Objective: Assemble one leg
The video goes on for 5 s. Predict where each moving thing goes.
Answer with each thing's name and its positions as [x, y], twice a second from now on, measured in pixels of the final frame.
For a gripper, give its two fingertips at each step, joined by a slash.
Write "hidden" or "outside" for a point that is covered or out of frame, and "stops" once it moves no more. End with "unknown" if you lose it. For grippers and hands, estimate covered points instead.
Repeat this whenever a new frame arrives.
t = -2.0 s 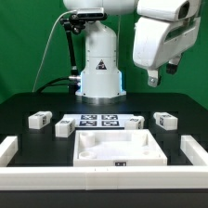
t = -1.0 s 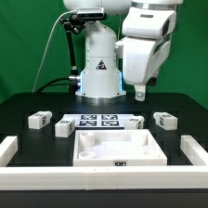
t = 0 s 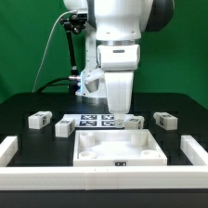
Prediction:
white square tabletop: [118, 151] [118, 151] [118, 151] [118, 152] [123, 153] [137, 153] [151, 154] [153, 156] stops
gripper: [120, 124]/[120, 113] [115, 143]/[112, 131] [114, 147]/[112, 135] [113, 142]/[112, 140] [113, 141]/[113, 140] [131, 140]/[130, 139] [143, 142]/[143, 141] [143, 144]/[143, 143] [145, 149]/[141, 138] [146, 151]/[140, 137] [147, 127]/[145, 116]

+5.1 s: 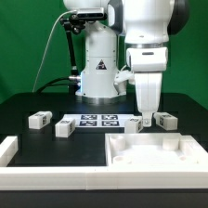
white table leg with tags: [166, 121] [166, 121] [166, 121] [166, 121] [166, 121] [166, 121] [166, 121] [166, 121] [167, 116] [167, 95] [170, 93]
gripper: [147, 124]/[146, 114] [143, 123]/[151, 113] [148, 115]/[173, 111] [157, 114]/[182, 111] [155, 111]/[180, 108] [154, 116]/[177, 113] [158, 121]/[181, 118] [162, 121]/[176, 119] [164, 120]/[174, 119] [162, 89]/[173, 88] [163, 95]/[175, 93]

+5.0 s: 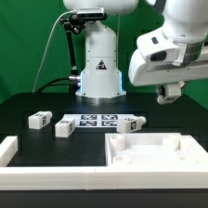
white table leg with tags: [170, 93] [174, 104] [179, 106] [183, 108] [189, 112] [194, 114] [193, 125] [191, 135] [189, 140] [189, 143] [189, 143]
gripper: [163, 95]/[175, 93] [168, 103]/[180, 101] [168, 102]/[180, 100] [170, 104]/[183, 102] [184, 112]/[197, 110] [184, 113]/[197, 111] [188, 124]/[203, 121] [180, 132]/[195, 129] [179, 141]/[193, 138] [180, 141]/[195, 138] [171, 142]/[203, 137]

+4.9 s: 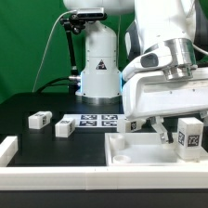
gripper: [171, 142]/[203, 137] [173, 137]/[206, 132] [180, 132]/outside [173, 133]/[205, 122] [174, 137]/[206, 126] [175, 139]/[199, 131] [180, 138]/[195, 133] [180, 137]/[198, 137] [182, 135]/[196, 140] [180, 133]/[199, 143] [174, 134]/outside

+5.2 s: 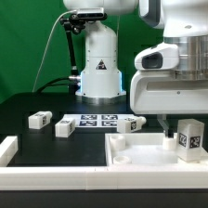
gripper: [174, 137]/outside [172, 143]/[206, 136] [179, 142]/[200, 138] [178, 141]/[196, 141] [176, 140]/[191, 144] [180, 137]/[185, 143] [183, 135]/[186, 145] [177, 133]/[196, 147] [169, 137]/[205, 143] [166, 141]/[205, 139] [177, 140]/[195, 140]

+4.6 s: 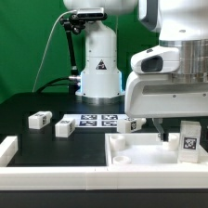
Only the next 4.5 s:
gripper: [167, 140]/[205, 139] [177, 140]/[195, 140] [180, 139]/[196, 143] [183, 139]/[191, 144] [188, 138]/[187, 144] [188, 135]/[191, 148] [179, 135]/[203, 146] [171, 138]/outside [174, 140]/[200, 142] [179, 140]/[196, 142]

